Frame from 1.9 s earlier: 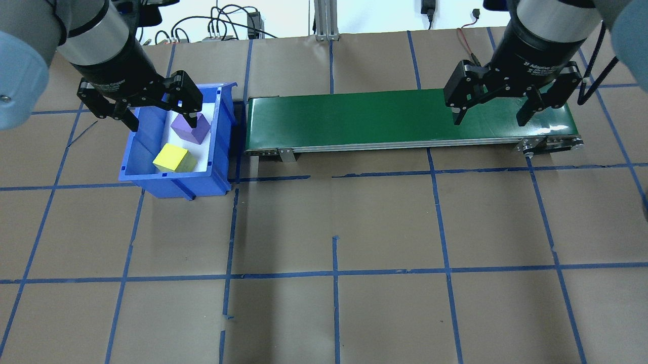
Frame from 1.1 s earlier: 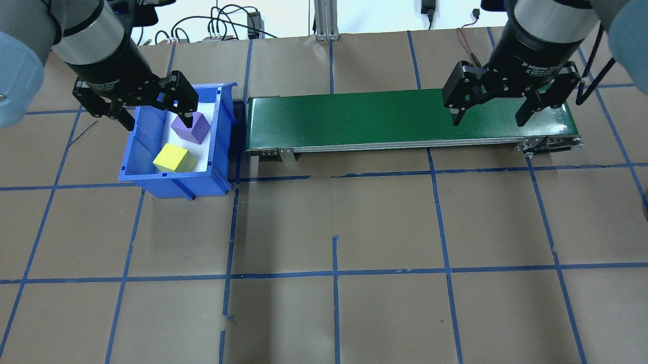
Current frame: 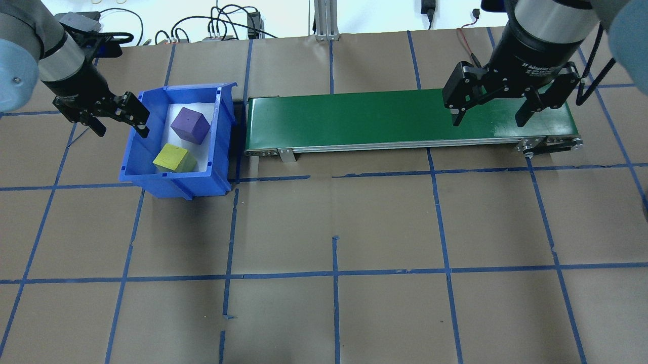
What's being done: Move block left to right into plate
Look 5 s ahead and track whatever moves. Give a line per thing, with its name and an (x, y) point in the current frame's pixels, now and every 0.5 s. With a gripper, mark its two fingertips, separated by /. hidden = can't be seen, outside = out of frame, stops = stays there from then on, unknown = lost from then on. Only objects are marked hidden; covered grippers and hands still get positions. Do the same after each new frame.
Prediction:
yellow block: (174, 160) (174, 160) (174, 160) (174, 160) (174, 160) (174, 160) (174, 160) (167, 148) (170, 115) (204, 102) (248, 106)
robot's left gripper: (105, 132)/(146, 134) (149, 131)/(184, 143) (151, 130)/(182, 146) (154, 142)/(184, 157) (158, 144)/(187, 158) (161, 146)/(189, 159) (173, 156)/(187, 163) (166, 145)/(179, 149) (149, 94)/(167, 100) (193, 92)/(212, 95) (244, 98)/(261, 101)

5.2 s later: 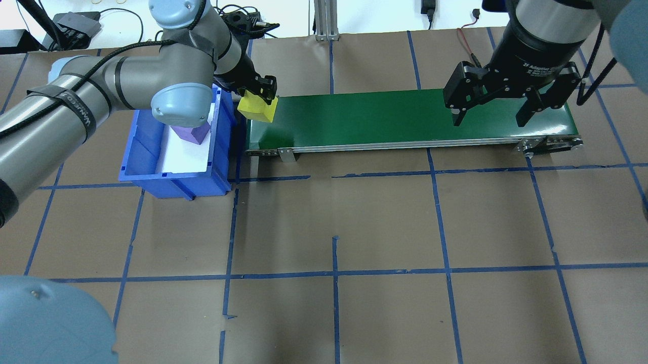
yellow block: (257, 106) (269, 108) (287, 109) (299, 109) (313, 108) (325, 108) (337, 107) (350, 107) (364, 107) (378, 106) (392, 105)
purple block: (190, 125) (190, 125) (190, 125) (190, 125) (190, 125) (190, 125) (190, 125) (190, 125) (183, 112) (201, 95) (236, 98)
robot's left gripper: (251, 98)/(268, 101) (249, 98)/(282, 103) (223, 88)/(259, 94) (157, 88)/(193, 95) (151, 109)/(182, 120) (155, 109)/(186, 119) (168, 114)/(197, 123) (184, 120)/(202, 126) (183, 113)/(191, 116) (189, 82)/(201, 85) (246, 92)/(261, 95)
robot's right gripper: (457, 121)/(517, 122) (457, 121)/(517, 122) (457, 121)/(517, 122) (458, 120)/(518, 121) (459, 120)/(519, 121) (460, 120)/(519, 121) (458, 120)/(518, 122) (463, 119)/(525, 120) (464, 119)/(525, 119) (467, 116)/(527, 115) (489, 98)/(539, 95)

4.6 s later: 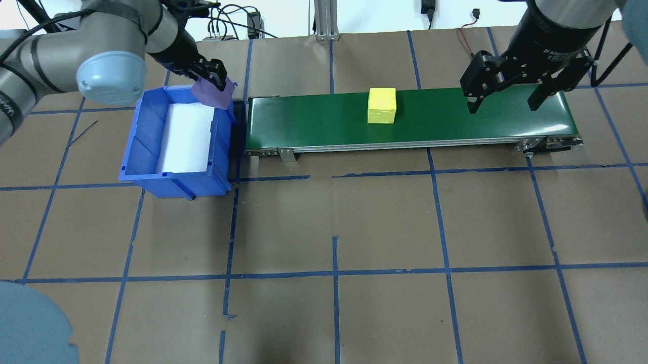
yellow block: (382, 105) (395, 105) (409, 104) (423, 104) (437, 103) (451, 103) (465, 102) (479, 101) (494, 101) (506, 99) (515, 99)
purple block: (214, 91) (244, 101) (274, 110) (287, 110) (301, 109) (315, 109) (328, 108) (342, 107) (357, 107) (371, 106) (385, 106)
robot's left gripper: (207, 83)/(219, 86) (243, 91)/(274, 96) (243, 92)/(277, 97) (194, 78)/(235, 85) (107, 99)/(159, 103) (129, 118)/(179, 121) (143, 122)/(191, 125) (130, 120)/(180, 124) (121, 122)/(173, 123) stops
robot's right gripper: (472, 110)/(529, 108) (496, 95)/(543, 93) (496, 87)/(532, 91) (495, 86)/(527, 93) (496, 84)/(526, 94) (496, 85)/(526, 96) (495, 86)/(525, 96) (495, 86)/(525, 96) (493, 90)/(522, 100) (493, 89)/(523, 98) (500, 95)/(519, 99)

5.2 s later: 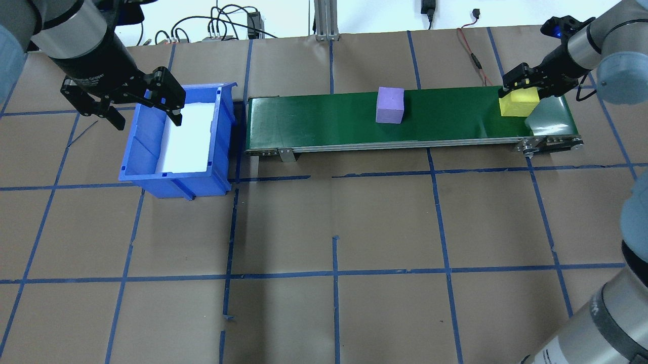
yellow block: (518, 99) (532, 100) (560, 103) hidden hidden hidden hidden hidden hidden hidden hidden
purple block: (390, 105) (403, 104) (416, 104) (431, 103) (445, 102) (459, 102) (472, 101) (485, 100) (499, 100) (512, 99) (526, 99)
robot's right gripper: (507, 99)/(516, 101) (522, 99)/(528, 100) (588, 119)/(596, 119) outside outside outside outside outside (616, 118)/outside (547, 96)/(579, 102) (530, 94)/(560, 102)

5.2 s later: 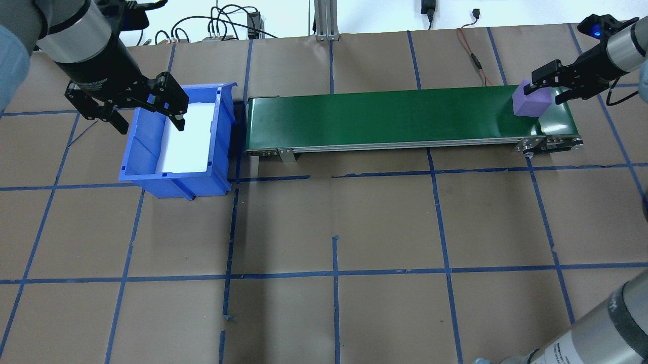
purple block: (532, 99) (544, 99) (558, 96) (584, 97) hidden hidden hidden hidden hidden hidden hidden
robot's right gripper: (526, 92)/(555, 101) (527, 102)/(544, 106) (545, 100)/(555, 101) (595, 112)/(608, 112) outside outside outside outside (560, 131)/(603, 127) (454, 118)/(504, 113) (409, 133)/(463, 124)

